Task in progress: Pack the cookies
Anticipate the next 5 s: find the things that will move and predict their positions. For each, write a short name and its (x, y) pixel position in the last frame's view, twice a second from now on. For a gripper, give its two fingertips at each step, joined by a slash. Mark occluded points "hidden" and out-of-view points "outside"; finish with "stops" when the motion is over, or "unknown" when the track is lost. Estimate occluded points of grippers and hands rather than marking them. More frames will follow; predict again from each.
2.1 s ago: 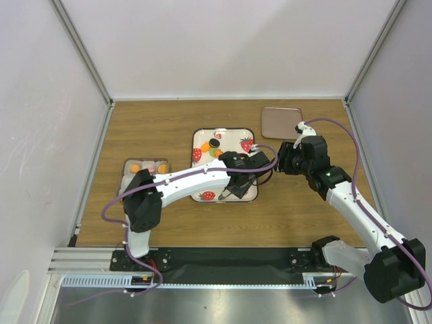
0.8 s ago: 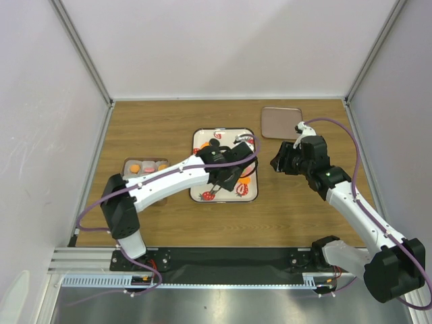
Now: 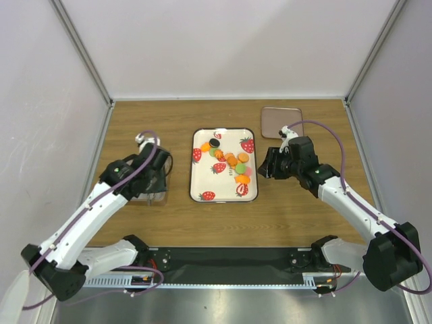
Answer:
metal tongs: (153, 184) (137, 189) (133, 191) (131, 192) (139, 185) (174, 171) (221, 168) (223, 169) (224, 171) stops
robot's left gripper: (152, 186)/(162, 185) (130, 195)/(140, 191) (128, 199)/(137, 195) (127, 202)/(136, 196) (126, 200)/(136, 194) (181, 173)/(193, 172) (213, 173)/(224, 175) (214, 176)/(225, 178) (216, 177)/(226, 179) stops

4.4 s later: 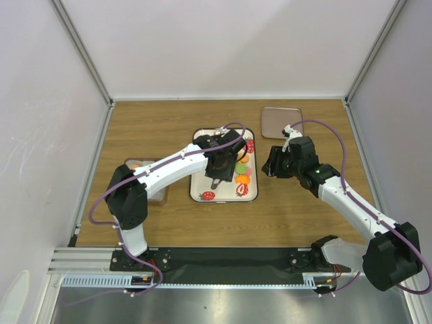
metal tongs: (224, 171) (224, 173) (223, 173) (221, 171) (206, 166) (164, 173) (145, 192) (141, 196) (152, 186) (188, 166) (211, 167)
orange swirl cookie: hidden hidden hidden hidden (215, 150) (173, 154) hidden hidden (146, 183) (146, 184) hidden
robot's left gripper: (216, 178)/(227, 180) (216, 180)/(226, 182) (216, 180)/(225, 182) (213, 177)/(221, 179) (201, 171)/(210, 172) (155, 187)/(165, 185) (140, 204)/(149, 200) (136, 205)/(146, 200) (137, 197)/(149, 193) (185, 180)/(196, 181) (202, 172)/(213, 175)

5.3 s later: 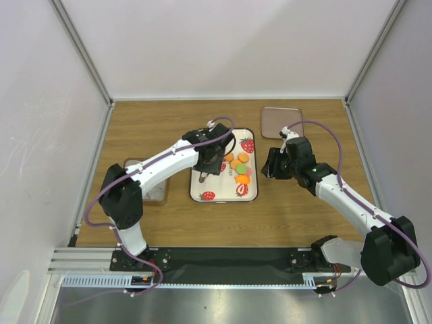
metal tongs: (212, 165) (213, 165) (213, 165) (212, 163) (202, 165) (174, 178) (157, 193) (152, 200) (154, 197) (168, 177) (210, 170)
orange swirl cookie: hidden hidden hidden hidden hidden (184, 157) (164, 171) (158, 181) (161, 184) hidden (161, 185)
robot's left gripper: (203, 171)/(213, 173) (203, 172)/(214, 174) (205, 171)/(214, 174) (205, 170)/(213, 172) (200, 169)/(208, 171) (164, 186)/(173, 186) (146, 205)/(154, 203) (148, 206)/(156, 204) (147, 206)/(157, 203) (162, 183)/(173, 182) (202, 176)/(213, 178)

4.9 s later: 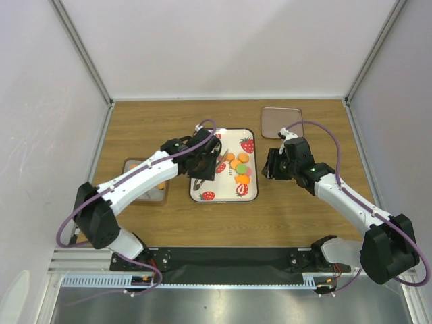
metal tongs: (209, 170) (219, 167) (220, 168) (220, 167) (210, 162) (154, 186) (139, 203) (132, 212) (132, 213) (131, 213) (134, 202)
round orange cookie: (229, 157) (229, 157) (229, 157) (229, 156) (219, 146) (161, 162) hidden hidden hidden hidden hidden
robot's left gripper: (201, 177)/(212, 178) (211, 172)/(222, 174) (213, 174)/(223, 176) (214, 174)/(222, 175) (204, 167)/(212, 168) (151, 191)/(160, 190) (132, 214)/(140, 211) (126, 218)/(135, 213) (125, 220)/(135, 215) (125, 221)/(135, 215) (126, 208)/(135, 202)
robot's right gripper: (262, 172)/(272, 172) (263, 172)/(272, 172) (262, 172)/(272, 172) (262, 172)/(272, 172) (262, 172)/(271, 172) (258, 174)/(267, 174) (256, 175)/(265, 175) stops

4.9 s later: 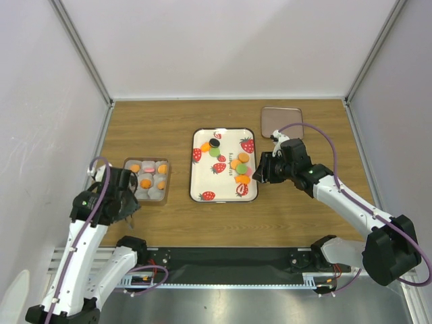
metal tongs: (129, 205) (171, 178) (231, 176) (234, 178) (233, 181) (232, 183) (229, 183) (198, 182) (152, 202) (141, 212) (138, 215)
round green cookie: (241, 169) (241, 169) hidden hidden hidden hidden hidden hidden (158, 177) hidden hidden
robot's left gripper: (125, 212)/(135, 207) (165, 187)/(176, 186) (223, 181)/(234, 183) (228, 182)/(238, 185) (227, 185)/(237, 188) (225, 188)/(235, 191) (225, 188)/(232, 190) (206, 181)/(215, 182) (150, 209)/(158, 207) (139, 218)/(148, 214) (136, 220)/(144, 216)
robot's right gripper: (253, 176)/(262, 176) (258, 174)/(266, 174) (265, 170)/(274, 171) (265, 170)/(275, 171) (265, 170)/(274, 171) (265, 171)/(274, 171) (265, 171)/(274, 171) (264, 171)/(273, 171) (261, 173)/(270, 173) stops

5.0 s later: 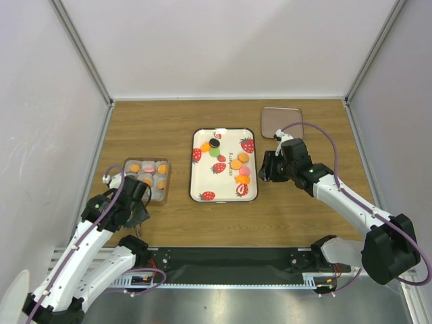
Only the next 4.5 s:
metal tongs: (138, 215) (138, 215) (138, 216) (137, 214) (138, 202) (186, 186) (216, 179) (225, 177) (226, 175) (222, 176)
robot's left gripper: (136, 220)/(144, 216) (135, 221)/(144, 217) (136, 222)/(145, 217) (135, 222)/(146, 217) (136, 209)/(147, 203) (180, 191)/(193, 191) (210, 183)/(223, 184) (217, 182)/(229, 185) (217, 181)/(229, 183) (213, 182)/(224, 184)

